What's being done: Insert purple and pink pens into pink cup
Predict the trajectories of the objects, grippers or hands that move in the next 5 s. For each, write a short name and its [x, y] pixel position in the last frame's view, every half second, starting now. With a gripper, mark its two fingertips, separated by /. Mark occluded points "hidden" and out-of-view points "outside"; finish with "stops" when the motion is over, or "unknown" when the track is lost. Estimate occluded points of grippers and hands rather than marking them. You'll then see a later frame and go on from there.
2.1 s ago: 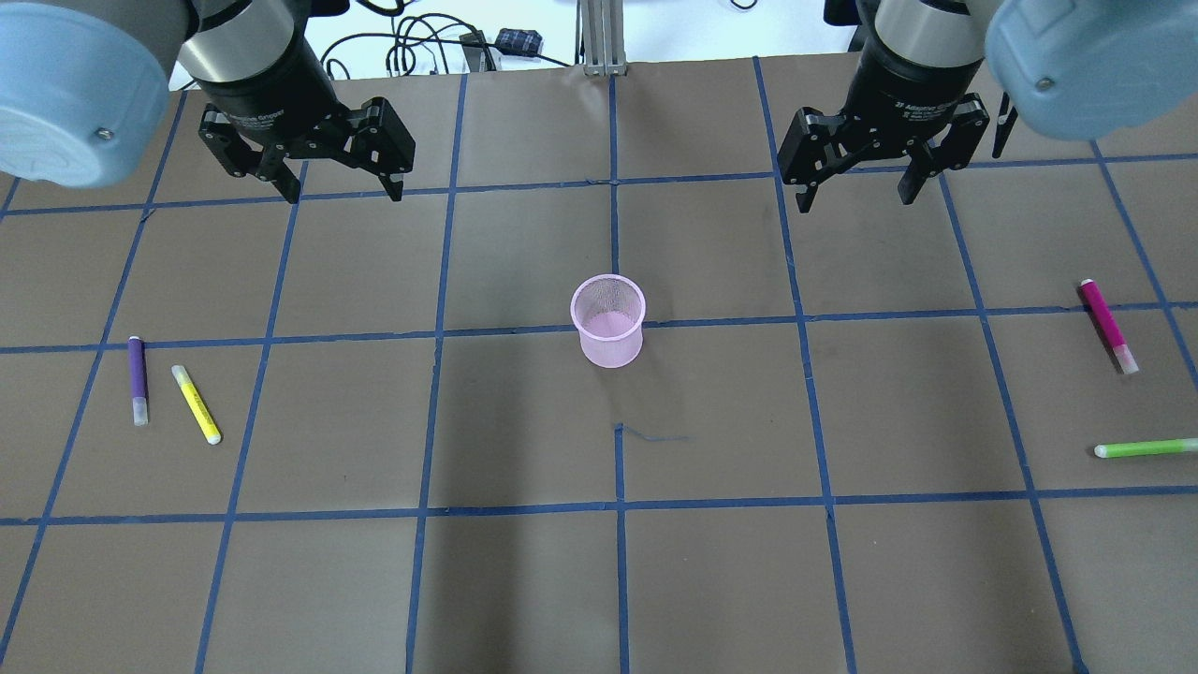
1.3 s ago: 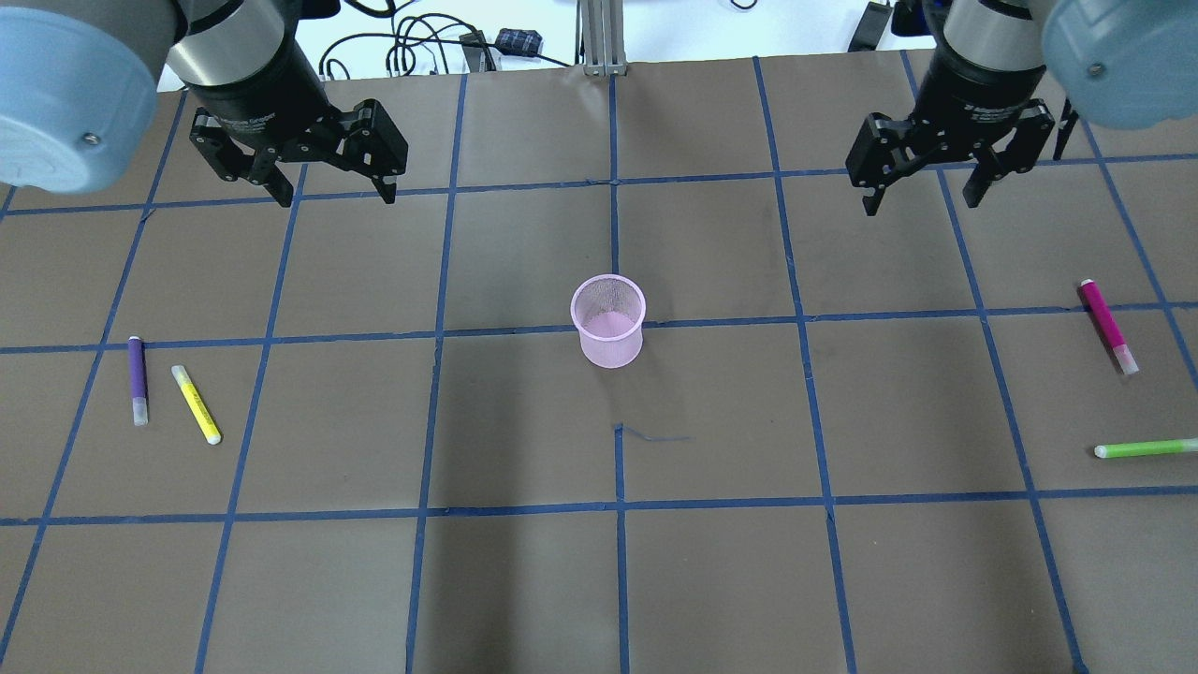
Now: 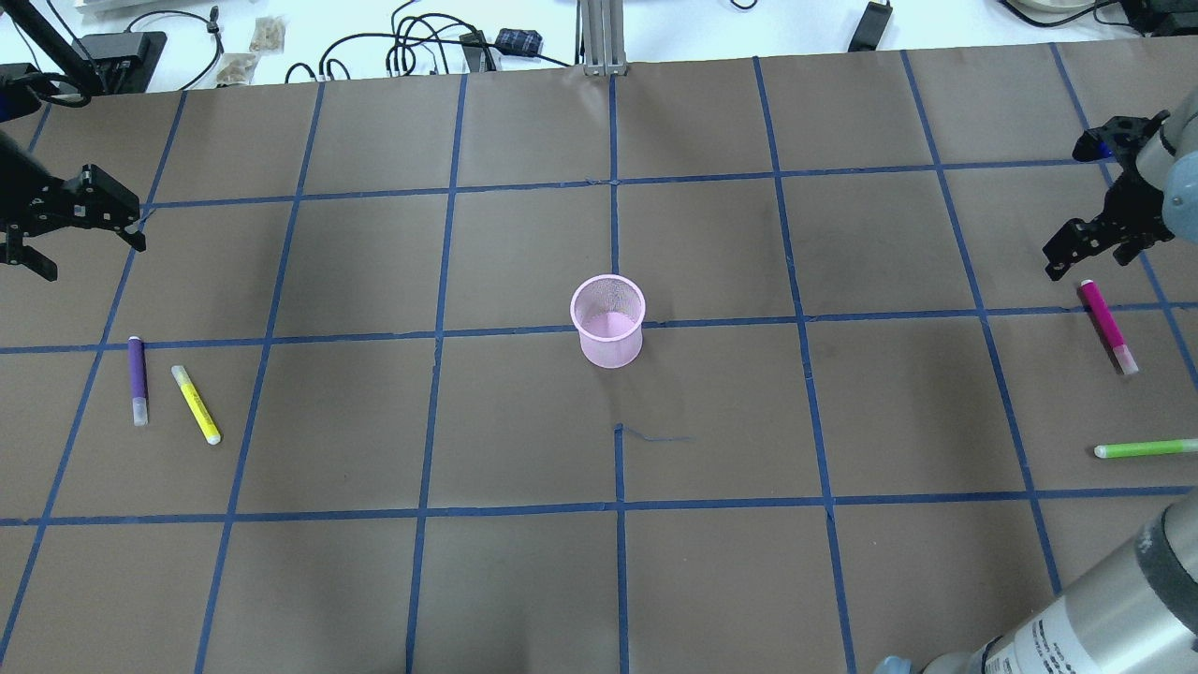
purple pen: [138, 380] [138, 380] [138, 380] [138, 380] [141, 379] [130, 364] [126, 322] [159, 279] [204, 256] [249, 255] [274, 255]
pink pen: [1108, 326] [1108, 326] [1109, 326] [1110, 328] [1109, 324] [1117, 304] [1033, 267] [874, 270] [736, 273] [655, 257] [611, 257]
robot's left gripper: [61, 273]/[142, 247] [81, 302]/[152, 282] [103, 344]/[167, 328] [114, 359]/[168, 343] [141, 354]/[153, 351] [132, 340]/[138, 338] [121, 294]/[127, 292] [157, 235]/[164, 233] [230, 210]/[238, 209] [277, 213]/[286, 212] [281, 214]/[289, 213]
robot's right gripper: [1053, 272]/[1117, 259] [1062, 293]/[1120, 282] [1065, 300]/[1115, 291] [1074, 302]/[1098, 298] [1082, 295]/[1097, 292] [1091, 274]/[1104, 272] [1006, 229]/[1019, 225] [851, 224]/[864, 218] [682, 264]/[696, 257] [618, 222]/[632, 215] [581, 217]/[595, 211]

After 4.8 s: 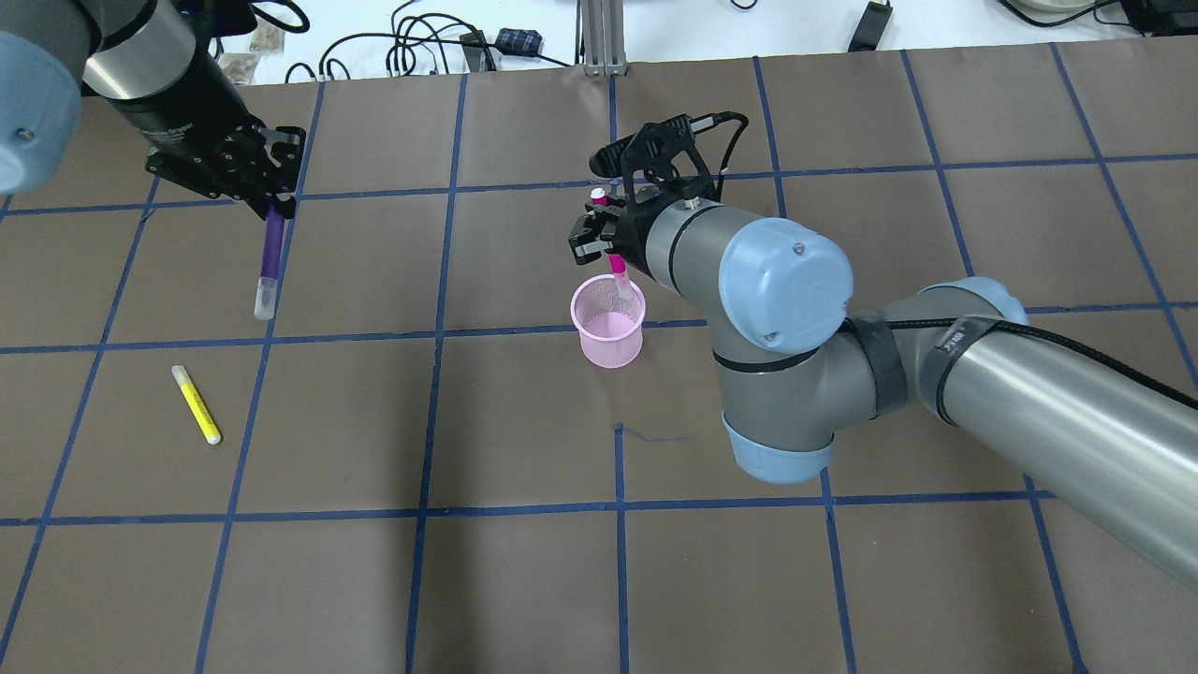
purple pen: [271, 255] [276, 256] [290, 253] [367, 246] [489, 244] [541, 253] hidden hidden [612, 268] hidden hidden
pink pen: [614, 249] [607, 266] [603, 298] [601, 316] stops
robot's left gripper: [279, 213]/[287, 213] [282, 215]/[291, 214] [284, 215]/[292, 214] [364, 193]/[373, 192] [474, 202]/[482, 199] [541, 214]/[548, 211] [576, 211]/[583, 208] [591, 210]/[598, 208] [598, 231]/[605, 229] [598, 246]/[607, 243] [566, 257]/[635, 238]
robot's right gripper: [592, 209]/[607, 203] [581, 224]/[594, 218] [583, 241]/[599, 234] [572, 229]/[638, 202] [645, 185]/[717, 159] [732, 189]/[808, 168] [777, 182]/[861, 163] [788, 191]/[878, 185] [798, 211]/[891, 209] stops

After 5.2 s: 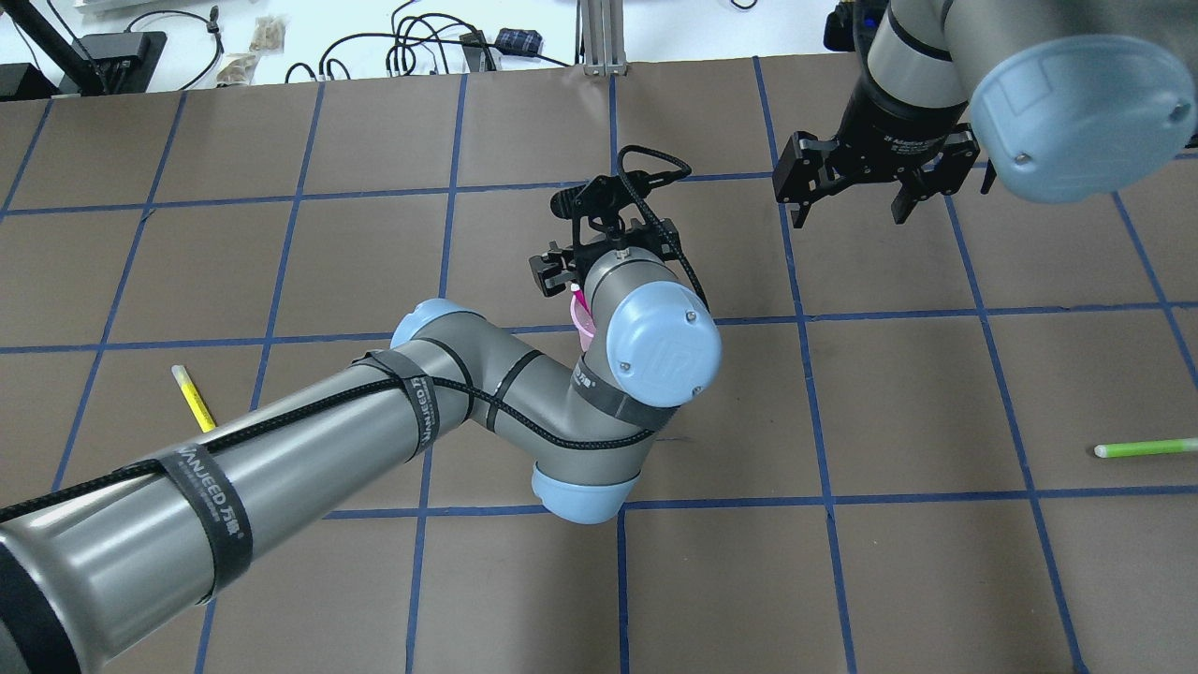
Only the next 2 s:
robot's left gripper: [558, 248]/[631, 227] [498, 206]/[579, 190] [367, 206]/[459, 202] [297, 228]/[389, 225] [293, 231]/[385, 226]
robot's right gripper: [798, 221]/[891, 218] [799, 214]/[893, 210] [802, 196]/[900, 194] stops

